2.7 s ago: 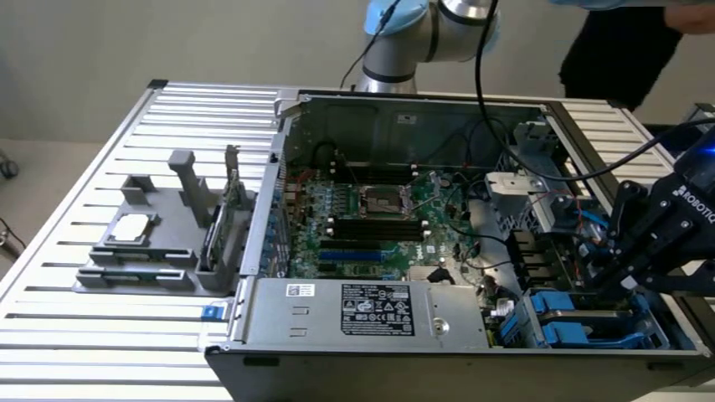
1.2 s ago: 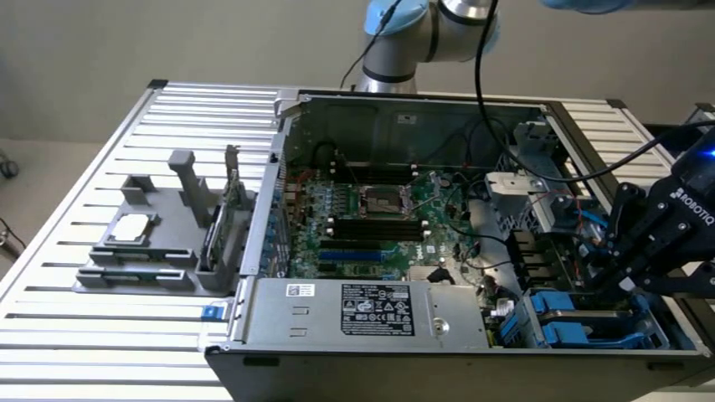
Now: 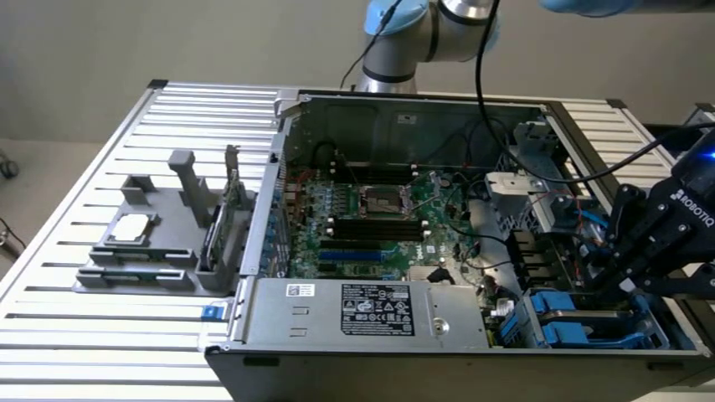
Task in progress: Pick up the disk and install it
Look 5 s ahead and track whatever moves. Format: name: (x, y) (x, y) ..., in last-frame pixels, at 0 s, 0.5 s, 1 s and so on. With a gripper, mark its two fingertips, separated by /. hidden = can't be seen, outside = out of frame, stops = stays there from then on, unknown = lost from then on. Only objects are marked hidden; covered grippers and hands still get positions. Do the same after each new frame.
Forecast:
gripper: (606, 295)/(602, 290) (605, 296)/(602, 290) (605, 296)/(601, 291) (605, 296)/(601, 290) (610, 297)/(602, 284) (609, 293)/(601, 281) (605, 293)/(597, 281) (600, 297)/(592, 284) (589, 299)/(581, 286) (571, 299)/(564, 286) (555, 290)/(553, 286)

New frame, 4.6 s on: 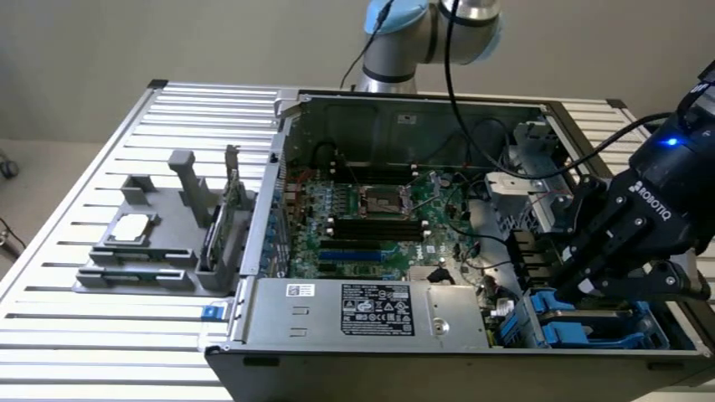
gripper: (567, 298)/(560, 285) (553, 287)/(552, 287) (545, 285)/(545, 284) (545, 285)/(545, 284) (545, 285)/(545, 284) (545, 285)/(545, 284) (545, 285)/(545, 284) (549, 292)/(541, 277) (550, 288)/(541, 270) (560, 282)/(551, 264) (568, 278)/(559, 260)

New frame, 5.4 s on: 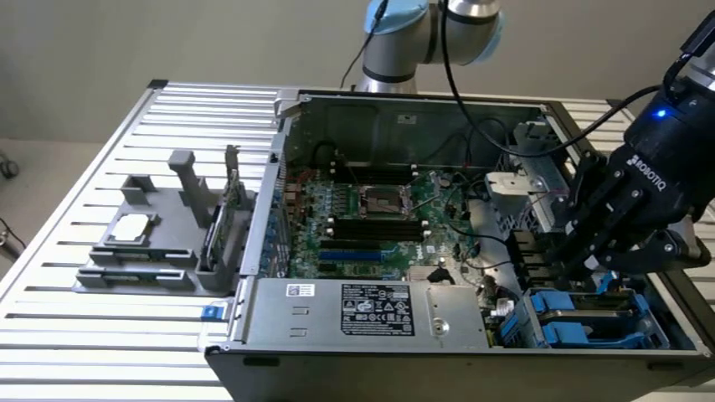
gripper: (574, 276)/(564, 259) (581, 274)/(571, 257) (590, 274)/(579, 257) (595, 269)/(583, 253) (602, 270)/(590, 255) stops

